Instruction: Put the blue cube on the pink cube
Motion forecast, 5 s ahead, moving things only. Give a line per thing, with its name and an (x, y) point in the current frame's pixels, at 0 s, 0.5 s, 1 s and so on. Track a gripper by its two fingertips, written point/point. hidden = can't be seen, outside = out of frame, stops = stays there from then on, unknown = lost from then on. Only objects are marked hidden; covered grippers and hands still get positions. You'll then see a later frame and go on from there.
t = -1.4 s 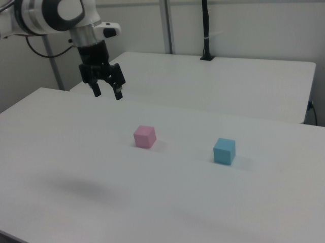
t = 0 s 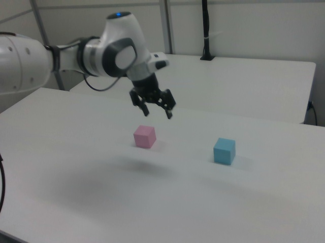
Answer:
gripper: (171, 117)/(149, 115) (213, 136)/(193, 134) (232, 143)/(211, 140) (234, 145)/(214, 142) (234, 143)/(214, 140) (235, 141)/(214, 139) (235, 144)/(213, 143) (236, 145)/(215, 146) (236, 145)/(216, 146) (236, 145)/(214, 146) (235, 144)/(212, 145)

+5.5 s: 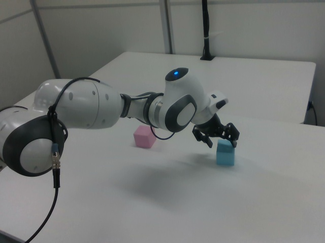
blue cube: (225, 153) (224, 153) (222, 153) (217, 151) (210, 147) (205, 144) (205, 144) (203, 144) (190, 139) (168, 130) (145, 122)
gripper: (235, 145)/(213, 146) (232, 146)/(219, 146) (231, 146)/(218, 146) (215, 128)/(207, 129) (210, 128)/(198, 129) (216, 130)/(194, 132) (213, 147)/(192, 145) (214, 147)/(193, 145) (211, 141)/(198, 140) (173, 106)/(160, 105) (140, 116)/(128, 115)

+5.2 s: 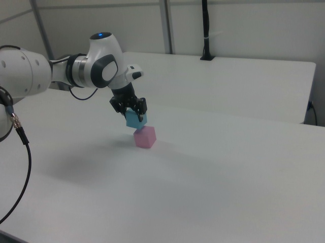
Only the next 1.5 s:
blue cube: (136, 118) (138, 121) (140, 123) (141, 125)
gripper: (142, 121)/(130, 120) (145, 122)/(133, 122) (150, 127)/(134, 127) (150, 119)/(129, 119)

